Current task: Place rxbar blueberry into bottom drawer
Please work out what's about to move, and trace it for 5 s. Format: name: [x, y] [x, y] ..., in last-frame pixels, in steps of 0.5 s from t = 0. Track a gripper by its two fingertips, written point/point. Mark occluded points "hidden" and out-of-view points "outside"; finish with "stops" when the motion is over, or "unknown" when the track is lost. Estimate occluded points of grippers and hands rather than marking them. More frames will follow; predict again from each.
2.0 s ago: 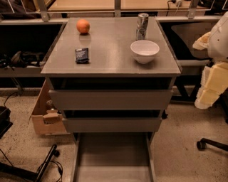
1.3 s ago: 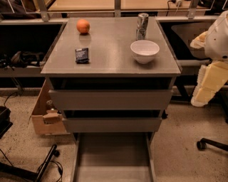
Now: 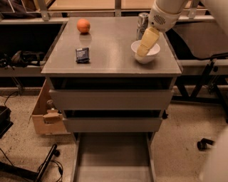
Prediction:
robot gripper with yellow fingers: [139, 58]/[151, 27] [124, 50]/[140, 23] [112, 48]/[130, 21] [85, 43]/[115, 19] [75, 46]/[105, 25] [71, 50]/[100, 32] [71, 55]/[99, 39] [72, 61]/[96, 49] [74, 60]/[90, 52] [74, 59]/[85, 53] [74, 59]/[85, 53]

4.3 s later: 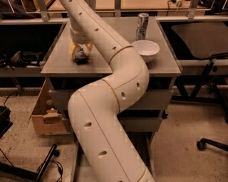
dark blue RXBAR snack bar: [80, 57] [80, 57] [80, 57] [80, 57] [80, 57] [89, 53] [112, 41] [128, 33] [134, 30] [136, 28] [139, 27]
robot gripper with yellow fingers: [74, 59]/[85, 53] [74, 59]/[85, 53] [74, 59]/[85, 54] [74, 60]/[85, 54] [74, 60]/[85, 54] [83, 54]/[94, 50] [107, 42]/[116, 38] [122, 33]/[132, 30] [128, 30]/[138, 27] [129, 29]/[139, 26] [131, 28]/[140, 24]

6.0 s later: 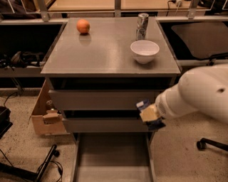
dark blue RXBAR snack bar: [151, 115] [151, 136] [150, 144] [135, 152] [114, 162] [99, 162] [94, 164] [95, 165] [100, 161] [105, 157] [107, 155]
robot gripper with yellow fingers: [142, 117]/[149, 112] [143, 138]/[149, 134] [142, 145]/[149, 141] [128, 154]/[134, 150] [108, 163]/[114, 159] [94, 162]/[99, 160] [88, 164]/[95, 162] [89, 165]/[96, 163] [96, 161]/[102, 159] [101, 157]/[106, 154] [102, 155]/[107, 152]

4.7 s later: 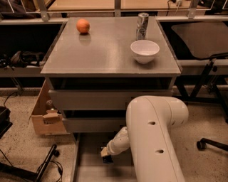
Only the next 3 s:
dark blue RXBAR snack bar: [107, 155] [107, 155] [110, 155] [113, 162] [114, 165] stops
robot gripper with yellow fingers: [102, 155]/[107, 152] [102, 155]/[107, 152] [105, 155]/[111, 151] [98, 155]/[115, 143] [94, 155]/[116, 140] [93, 154]/[116, 141] [94, 151]/[119, 141]

